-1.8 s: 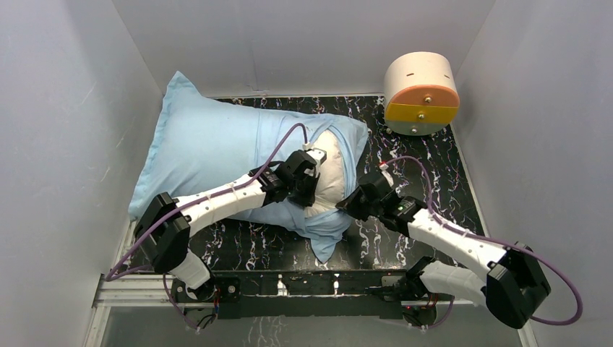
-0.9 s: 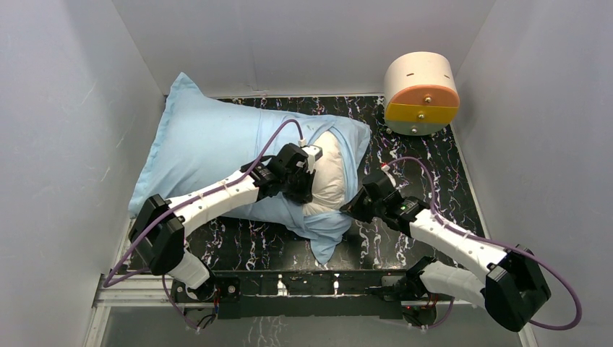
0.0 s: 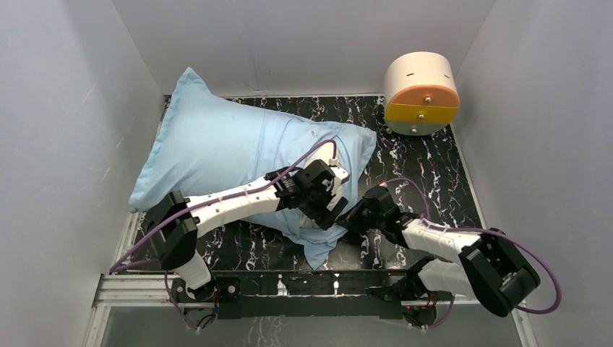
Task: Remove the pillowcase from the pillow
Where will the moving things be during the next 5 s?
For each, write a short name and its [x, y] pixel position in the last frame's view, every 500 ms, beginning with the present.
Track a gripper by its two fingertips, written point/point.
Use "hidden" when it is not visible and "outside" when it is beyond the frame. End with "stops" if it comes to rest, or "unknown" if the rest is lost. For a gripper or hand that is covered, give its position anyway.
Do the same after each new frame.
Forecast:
robot's left gripper: [311, 207]/[331, 225] [319, 205]/[321, 206] [318, 190]/[320, 191] [304, 196]/[306, 197] [302, 198]/[303, 199] [287, 193]/[289, 194] [319, 166]/[339, 189] [324, 191]/[334, 212] [317, 197]/[319, 199] [300, 206]/[301, 208] [295, 210]/[296, 212]
robot's right gripper: [336, 221]/[336, 221] [340, 220]/[340, 220] [336, 219]/[336, 219] [340, 205]/[346, 209] [342, 181]/[344, 181] [355, 187]/[355, 187] [356, 202]/[356, 202] [358, 203]/[358, 203] [365, 191]/[365, 191] [364, 174]/[368, 177] [339, 171]/[352, 173]

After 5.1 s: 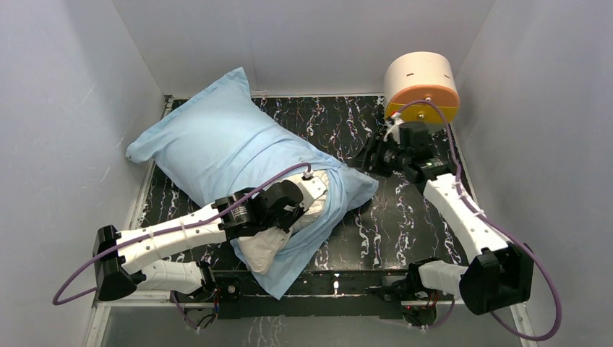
light blue pillowcase: [245, 166] [248, 166] [256, 164] [256, 164] [257, 163] [258, 164] [257, 163] [256, 162] [254, 161] [251, 162] [249, 163]
white pillow: [249, 169] [254, 170] [262, 169] [262, 168] [265, 168] [265, 170] [265, 170] [264, 169] [262, 167] [259, 170] [257, 172]
robot's left gripper: [295, 210]/[296, 212] [295, 207]/[297, 209] [295, 207]/[297, 208] [297, 208]/[298, 210] [291, 200]/[294, 201] [309, 178]/[330, 202] [336, 192]/[349, 221] [324, 191]/[325, 193] [304, 182]/[306, 183] [307, 188]/[309, 189] [305, 199]/[307, 201]
robot's right gripper: [348, 164]/[361, 167] [363, 169]/[363, 169] [365, 178]/[373, 180] [352, 194]/[359, 197] [370, 194]/[370, 194] [371, 191]/[371, 191] [369, 193]/[369, 193] [371, 189]/[371, 189] [361, 174]/[361, 174] [357, 177]/[364, 183] [333, 175]/[339, 181]

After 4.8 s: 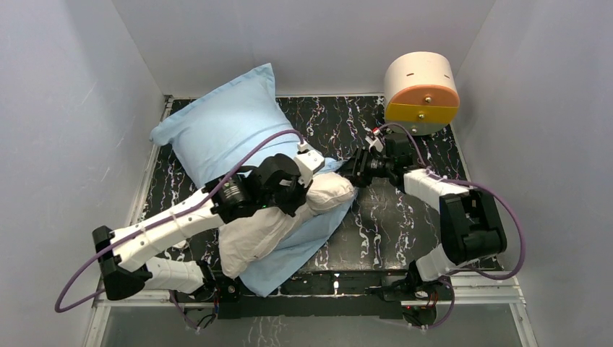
light blue pillowcase: [249, 163] [250, 163] [249, 162] [249, 161] [249, 159] [249, 154] [249, 151] [249, 150] [250, 150] [254, 152] [258, 153]
white pillow: [257, 172] [257, 172] [261, 170] [266, 169] [268, 169] [272, 163] [274, 159] [274, 158] [274, 157] [278, 158] [282, 159]
robot's left gripper: [305, 200]/[306, 202] [307, 198]/[308, 200] [320, 193]/[322, 194] [339, 145]/[366, 158] [243, 181]/[276, 185] [234, 201]/[266, 200] [251, 212]/[281, 212] [276, 220]/[301, 221] [290, 222]/[309, 222] [298, 207]/[299, 207] [267, 203]/[268, 203]
robot's right gripper: [333, 173]/[338, 179] [326, 159]/[334, 165] [371, 179]/[390, 189] [375, 198]/[387, 213] [339, 218]/[349, 229] [329, 207]/[330, 208] [357, 186]/[378, 199] [329, 217]/[342, 229] [334, 211]/[334, 212] [342, 202]/[343, 203] [354, 202]/[355, 203]

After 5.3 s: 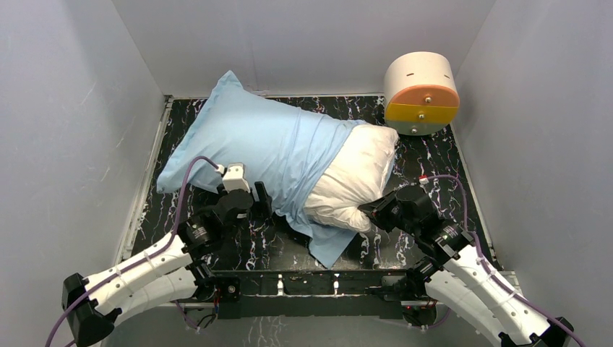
light blue pillowcase: [260, 154] [261, 154] [261, 154] [260, 154] [259, 157] [256, 159] [249, 161] stops
white pillow: [284, 160] [285, 161] [285, 162] [285, 163] [282, 170] [280, 172] stops
robot's left gripper: [248, 198]/[270, 197] [255, 175]/[286, 180] [262, 171]/[293, 180] [253, 170]/[285, 179] [320, 117]/[348, 134] [330, 142]/[332, 143] [326, 137]/[327, 138] [327, 137]/[329, 138] [301, 123]/[303, 123] [275, 108]/[300, 114] [248, 155]/[276, 160]
robot's right gripper: [360, 206]/[362, 209] [369, 193]/[380, 208] [378, 162]/[399, 176] [336, 181]/[350, 184] [329, 199]/[338, 204] [338, 198]/[349, 206] [390, 147]/[407, 165] [369, 156]/[371, 160] [376, 157]/[376, 157] [381, 148]/[397, 162] [366, 201]/[377, 214]

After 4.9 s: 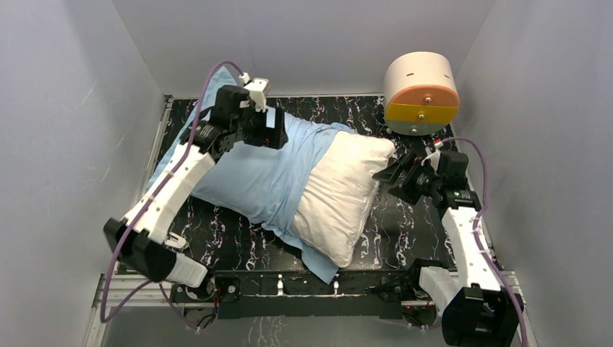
light blue pillowcase: [246, 162] [246, 161] [246, 161] [246, 161] [246, 161] [248, 158] [250, 154] [258, 158] [266, 163] stops
white pillow: [276, 170] [276, 169] [276, 169] [276, 168] [277, 168] [278, 163] [287, 160] [295, 163] [303, 166] stops
robot's left gripper: [260, 133]/[288, 138] [244, 182]/[270, 183] [254, 207]/[276, 204] [255, 214]/[276, 210] [259, 225]/[279, 220] [270, 232]/[288, 225] [280, 208]/[281, 208] [254, 197]/[264, 195] [251, 178]/[279, 179] [257, 177]/[258, 177] [228, 174]/[233, 173]
robot's right gripper: [374, 175]/[389, 189] [363, 212]/[373, 223] [364, 212]/[371, 223] [359, 216]/[369, 230] [349, 217]/[350, 218] [349, 208]/[350, 209] [360, 199]/[361, 199] [379, 196]/[380, 197] [385, 200]/[386, 201] [388, 199]/[389, 200] [390, 198]/[391, 199]

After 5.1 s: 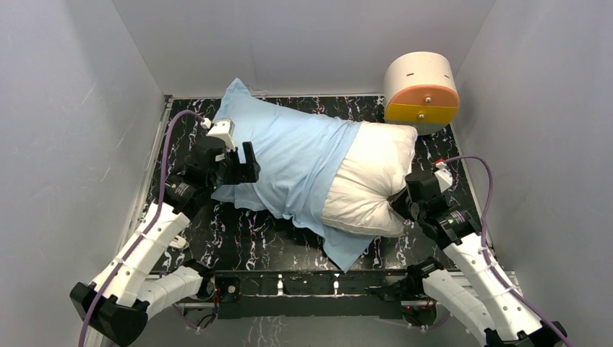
robot's left gripper: [233, 167]/[259, 167] [284, 193]/[305, 198] [271, 194]/[273, 194] [264, 188]/[284, 191] [290, 197]/[291, 197] [249, 186]/[251, 186] [228, 179]/[257, 177] [288, 201]/[310, 207] [295, 209]/[315, 212] [297, 203]/[299, 204] [267, 199]/[268, 199]

